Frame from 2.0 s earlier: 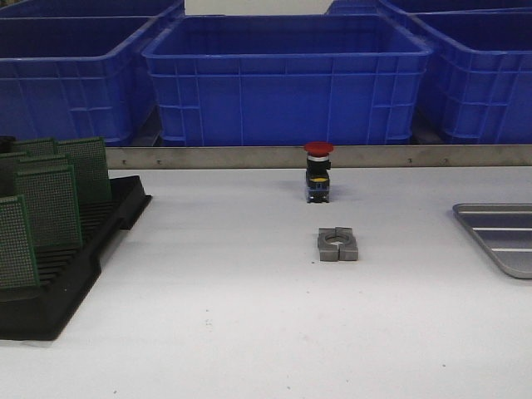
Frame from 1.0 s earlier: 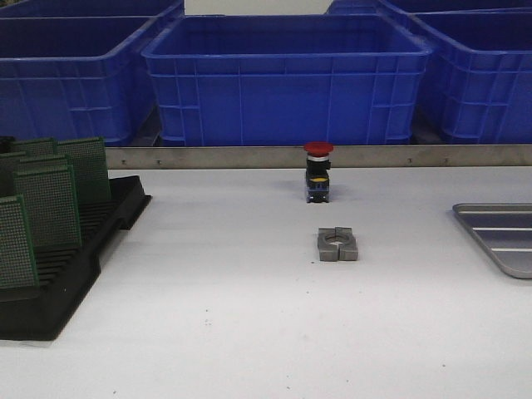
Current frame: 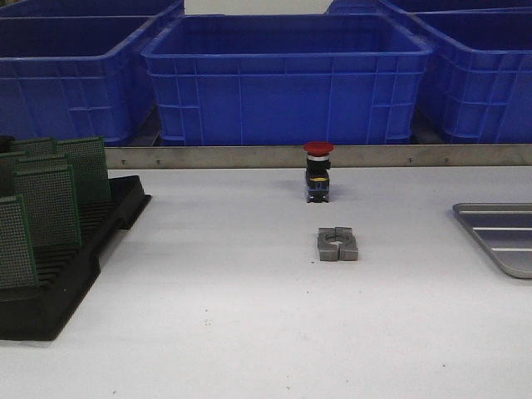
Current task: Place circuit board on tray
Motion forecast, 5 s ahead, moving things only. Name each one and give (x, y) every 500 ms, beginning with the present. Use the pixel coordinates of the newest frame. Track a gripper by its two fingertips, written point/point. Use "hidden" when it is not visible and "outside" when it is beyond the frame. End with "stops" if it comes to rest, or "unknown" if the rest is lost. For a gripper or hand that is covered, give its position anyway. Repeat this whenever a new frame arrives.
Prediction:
green perforated circuit board: (3, 243) (3, 243) (3, 243) (11, 236) (50, 202) (163, 161) (232, 148) stops
robot's left gripper: outside outside (28, 201)/(8, 221) (37, 249)/(31, 255) (81, 201)/(80, 202) (198, 158)/(198, 158) (268, 132)/(268, 132) stops
robot's right gripper: outside outside outside outside outside outside outside outside outside (512, 85)/outside (332, 153)/(351, 137)

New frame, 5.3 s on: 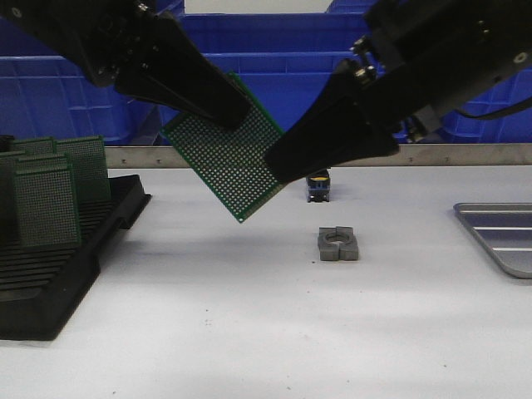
green perforated circuit board: (235, 147) (234, 149) (291, 176) (432, 162) (505, 179) (518, 227) (519, 239) stops
green perforated circuit board: (48, 208) (48, 208) (48, 208) (48, 208) (48, 208) (48, 208) (48, 208) (45, 208) (41, 208) (101, 171) (178, 123)
robot's left gripper: (268, 132)/(268, 132) (268, 132)/(268, 131) (271, 127)/(270, 123) (271, 126)/(271, 122) (271, 126)/(271, 122) (268, 120)/(267, 116) (143, 125)/(125, 147) (114, 185)/(90, 214) (108, 214)/(100, 225) (146, 161)/(145, 161) (229, 95)/(229, 96)
robot's right gripper: (249, 179)/(271, 165) (222, 186)/(223, 185) (259, 231)/(260, 231) (437, 185)/(438, 186) (524, 209)/(525, 210) outside outside outside outside outside (431, 216)/(463, 212)

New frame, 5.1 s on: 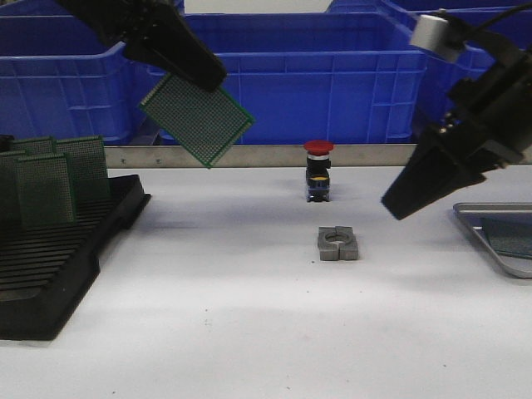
green perforated circuit board: (196, 112) (210, 118) (223, 124) (256, 133) (371, 158) (488, 169) (517, 218) (519, 230) stops
robot's left gripper: (245, 95)/(245, 95) (281, 97)/(281, 97) (281, 97)/(281, 97) (282, 95)/(280, 101) (282, 94)/(281, 100) (282, 94)/(281, 100) (282, 94)/(281, 100) (217, 62)/(217, 62) (127, 13)/(127, 13) outside outside
robot's right gripper: (389, 222)/(414, 211) (239, 171)/(264, 154) (242, 149)/(245, 147) (248, 164)/(248, 164) (365, 195)/(365, 195) (523, 184)/(524, 184) (516, 184)/outside outside (505, 105)/(505, 105) outside outside

